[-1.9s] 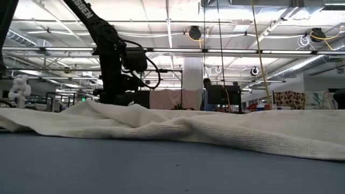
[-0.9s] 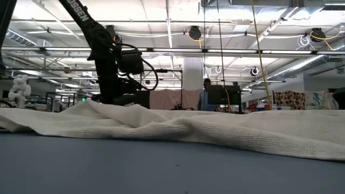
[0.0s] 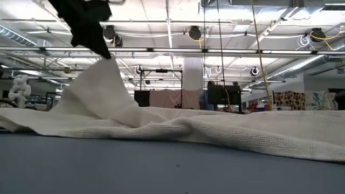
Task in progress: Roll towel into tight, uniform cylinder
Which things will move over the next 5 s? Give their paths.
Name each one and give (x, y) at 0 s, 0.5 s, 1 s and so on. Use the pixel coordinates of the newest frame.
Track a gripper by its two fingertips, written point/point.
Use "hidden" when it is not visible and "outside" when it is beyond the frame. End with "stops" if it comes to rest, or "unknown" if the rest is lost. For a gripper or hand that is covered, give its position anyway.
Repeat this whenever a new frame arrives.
cream striped towel: (177, 121) (164, 112) (157, 111) (154, 114) (156, 120) (162, 123) stops
robot's left gripper: (110, 59)/(110, 58) (94, 6)/(94, 5) (75, 1)/(75, 1) outside (6, 39)/outside (76, 29)/(65, 8) (110, 33)/(110, 20) (111, 51)/(113, 43) (119, 84)/(122, 87) (118, 91)/(119, 100) (102, 88)/(94, 92)
robot's right gripper: outside outside outside (336, 136)/(336, 136) (337, 136)/(337, 136) (342, 137)/(342, 137) (343, 137)/(342, 137) outside outside outside/(342, 138) outside

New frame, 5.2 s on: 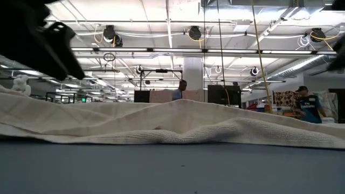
cream striped towel: (162, 123) (162, 123) (162, 123) (162, 123) (163, 124) (167, 128) (166, 128) (166, 128) (163, 126) stops
robot's left gripper: (84, 78)/(66, 79) (43, 67)/(3, 57) (63, 58)/(44, 48) (86, 62)/(76, 55) (111, 76)/(108, 76) (85, 125)/(81, 138) (83, 101)/(76, 107) (38, 85)/(1, 77) (46, 89)/(19, 89) (58, 62)/(27, 56) (75, 86)/(55, 95)
robot's right gripper: (343, 62)/(331, 71) (293, 12)/(276, 34) (201, 84)/(201, 90) (281, 88)/(267, 90) (321, 128)/(308, 127) outside outside (266, 110)/(264, 111) (295, 150)/(292, 147) outside (249, 68)/(248, 69)

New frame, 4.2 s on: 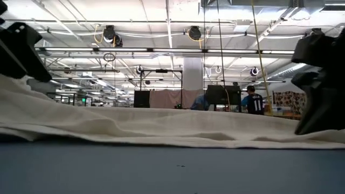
cream striped towel: (162, 126) (161, 125) (161, 125) (161, 125) (161, 125) (155, 121) (156, 120) (161, 122) (164, 123) (166, 126) (166, 126)
robot's left gripper: (49, 80)/(22, 76) (77, 61)/(60, 62) (68, 79)/(38, 85) (58, 76)/(18, 85) (78, 98)/(43, 110) (69, 102)/(66, 103) (107, 41)/(106, 41) (98, 60)/(97, 60) (76, 70)/(58, 68) (76, 89)/(53, 98) (74, 113)/(60, 118)
robot's right gripper: (311, 147)/(306, 144) (317, 90)/(311, 91) (226, 78)/(225, 80) (163, 85)/(163, 89) (137, 69)/(139, 73) (149, 98)/(150, 101) (132, 36)/(135, 41) (140, 77)/(145, 81) (145, 145)/(149, 144) (155, 159)/(158, 157) (155, 159)/(157, 157)

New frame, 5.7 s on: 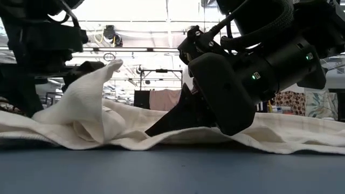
cream striped towel: (167, 127) (167, 127) (165, 123) (161, 116) (172, 122) (177, 125) (177, 125) (177, 125) (177, 125) (164, 122) (163, 128)
robot's left gripper: (78, 122)/(46, 131) (61, 123)/(60, 124) (48, 72)/(48, 72) (47, 41)/(47, 41) (64, 44)/(63, 43) (60, 61)/(57, 57) (56, 95)/(54, 93) (63, 105)/(64, 105) (59, 110)/(58, 110) (21, 64)/(21, 64) outside
robot's right gripper: (155, 159)/(157, 157) (155, 158)/(157, 156) (156, 153)/(159, 151) (160, 143)/(164, 141) (160, 143)/(164, 142) (160, 144)/(164, 142) (160, 143)/(164, 142) (159, 144)/(163, 143) (159, 145)/(163, 143) (158, 144)/(162, 142) (157, 126)/(160, 125)

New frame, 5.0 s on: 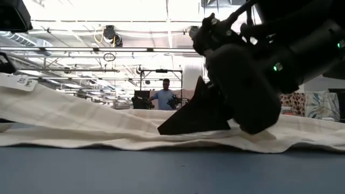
cream striped towel: (163, 128) (156, 123) (151, 120) (147, 116) (149, 115) (159, 124) (170, 133) (170, 133) (170, 133) (172, 136) (174, 137)
robot's left gripper: outside outside outside outside outside outside outside (51, 101)/(46, 100) (34, 128)/(33, 132) (45, 100)/(44, 101) (40, 122)/(38, 127)
robot's right gripper: (157, 126)/(160, 125) (193, 97)/(194, 97) (265, 112)/(262, 111) (292, 143)/(291, 141) (294, 144)/(292, 141) (294, 140)/(291, 138) (291, 137)/(288, 135) (273, 100)/(268, 101) (289, 160)/(284, 157) (284, 100)/(279, 102) (209, 128)/(206, 128)

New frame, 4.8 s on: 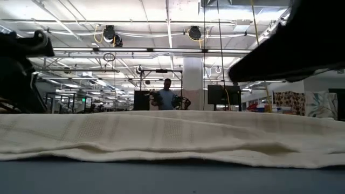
cream striped towel: (174, 137) (174, 137) (174, 137) (174, 137) (174, 137) (173, 137) (172, 137) (170, 135) (168, 133) stops
robot's left gripper: (44, 110)/(42, 113) (38, 116)/(39, 122) (48, 101)/(48, 104) (27, 104)/(17, 107) (23, 119)/(6, 127) (7, 127)/(1, 128) (26, 106)/(25, 106) (40, 85)/(39, 85) (43, 82)/(43, 82) (50, 77)/(50, 77) (53, 76)/(53, 76)
robot's right gripper: (229, 74)/(228, 77) (205, 148)/(202, 148) (174, 29)/(175, 35) (181, 57)/(180, 61) (187, 65)/(185, 68) (186, 65)/(184, 68) (162, 49)/(164, 53) (107, 44)/(113, 49) (70, 72)/(82, 80) (54, 74)/(60, 85) (55, 80)/(55, 81)

